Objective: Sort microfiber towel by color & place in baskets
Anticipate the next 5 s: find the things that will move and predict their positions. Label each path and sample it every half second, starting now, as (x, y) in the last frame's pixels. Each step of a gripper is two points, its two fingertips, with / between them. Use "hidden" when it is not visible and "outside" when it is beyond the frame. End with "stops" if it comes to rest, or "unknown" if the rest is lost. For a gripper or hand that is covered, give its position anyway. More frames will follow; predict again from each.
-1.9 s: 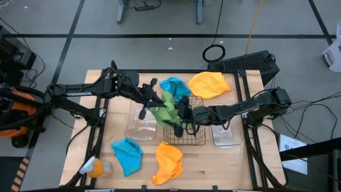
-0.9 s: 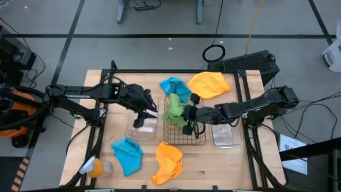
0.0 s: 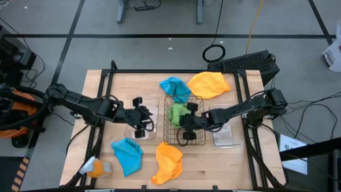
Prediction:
green microfiber towel: (179, 115) (179, 119) (179, 122) (179, 123) (180, 123) stops
robot's left gripper: (153, 114)/(153, 121) (153, 118)/(153, 125) (153, 121)/(153, 128) (154, 121)/(154, 127) (154, 121)/(154, 127) (156, 126)/(156, 133) (160, 136)/(160, 143) (160, 137)/(160, 144) (163, 138)/(163, 145) (167, 140)/(167, 147) (167, 140)/(167, 147)
robot's right gripper: (180, 120)/(180, 120) (181, 131)/(182, 127) (185, 133)/(186, 125) (183, 132)/(183, 131) (183, 133)/(183, 132) (184, 129)/(184, 129) (193, 116)/(193, 116) (201, 93)/(201, 92) (210, 81)/(210, 80) (212, 87)/(217, 84) (212, 91)/(218, 87)

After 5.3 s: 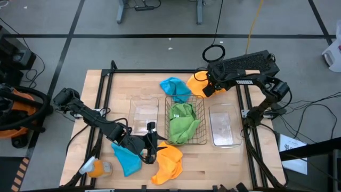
orange microfiber towel: (206, 84) (206, 84) (202, 85) (198, 87) (191, 101) (188, 112) (186, 121) (179, 132) (173, 133) (171, 134) (172, 135)
robot's left gripper: (167, 140)/(167, 147) (167, 140)/(167, 147) (167, 140)/(167, 147) (171, 136)/(170, 143) (176, 119)/(178, 126) (174, 108)/(178, 122) (177, 117)/(177, 128) (177, 131)/(177, 131) (171, 128)/(171, 128) (172, 131)/(172, 131) (176, 133)/(176, 133)
robot's right gripper: (212, 90)/(216, 88) (214, 88)/(214, 88) (210, 81)/(210, 81) (206, 82)/(206, 82) (199, 98)/(199, 98) (196, 108)/(196, 108) (192, 114)/(192, 114) (189, 123)/(189, 123) (181, 129)/(181, 129) (176, 139)/(175, 129) (176, 140)/(174, 127)

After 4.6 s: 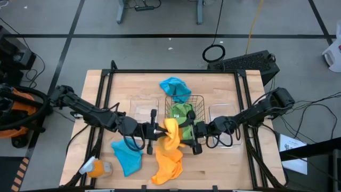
orange microfiber towel: (171, 135) (172, 135) (172, 135) (172, 134) (173, 134) (174, 134) (168, 133) (161, 129) (151, 119) (145, 113) (142, 113)
robot's left gripper: (173, 133)/(173, 133) (176, 132)/(176, 133) (179, 133)/(179, 136) (166, 125)/(165, 137) (171, 124)/(174, 142) (178, 129)/(179, 144) (175, 135)/(175, 137) (162, 132)/(162, 134) (149, 119)/(149, 120) (143, 113)/(143, 115) (144, 115)/(144, 117)
robot's right gripper: (176, 140)/(174, 128) (175, 139)/(174, 128) (175, 134)/(174, 133) (174, 131)/(174, 131) (174, 131)/(174, 131) (174, 132)/(174, 131) (174, 133)/(174, 131) (174, 137)/(173, 128) stops

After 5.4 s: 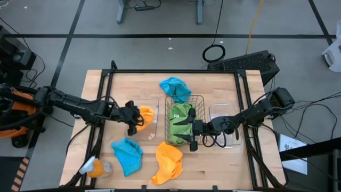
robot's left gripper: (143, 119)/(143, 120) (142, 116)/(143, 122) (140, 115)/(142, 123) (143, 114)/(144, 123) (147, 116)/(148, 122) (146, 116)/(147, 121) (148, 130)/(147, 135) (147, 133)/(147, 138) stops
robot's right gripper: (174, 134)/(173, 125) (174, 134)/(173, 125) (174, 134)/(173, 125) (174, 134)/(173, 125) (174, 134)/(173, 125) (178, 150)/(176, 140) (178, 174)/(175, 164) (173, 176)/(168, 164) (175, 170)/(170, 159) (175, 170)/(171, 160) (173, 166)/(173, 165)

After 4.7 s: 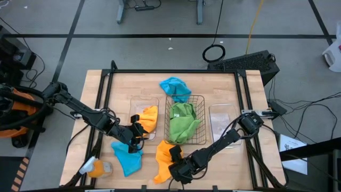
orange microfiber towel: (167, 162) (167, 162) (165, 158) (164, 148) (166, 141) (167, 139) (167, 137) (168, 134) (167, 135) (158, 130) (147, 122)
robot's left gripper: (148, 133)/(148, 138) (148, 133)/(148, 138) (151, 136)/(151, 141) (156, 140)/(155, 146) (161, 136)/(160, 149) (158, 138)/(155, 158) (164, 130)/(164, 148) (165, 126)/(167, 144) (170, 131)/(170, 143) (165, 138)/(165, 139) (148, 119)/(148, 119)
robot's right gripper: (174, 168)/(172, 162) (173, 166)/(172, 165) (169, 166)/(168, 165) (167, 146)/(167, 145) (168, 138)/(168, 138) (168, 138)/(168, 138) (168, 138)/(168, 138) (167, 138)/(167, 137) (166, 137)/(166, 137) (167, 141)/(168, 138) (171, 147)/(173, 138)

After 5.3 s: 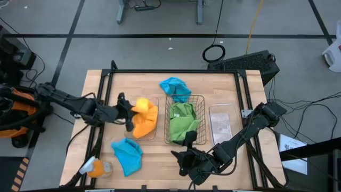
robot's left gripper: (143, 109)/(143, 109) (145, 116)/(146, 118) (147, 115)/(148, 117) (145, 114)/(149, 121) (142, 109)/(146, 118) (148, 111)/(149, 113) (146, 112)/(146, 113) (143, 121)/(144, 124) (136, 137)/(136, 140) (123, 137)/(124, 145) (121, 135)/(123, 148)

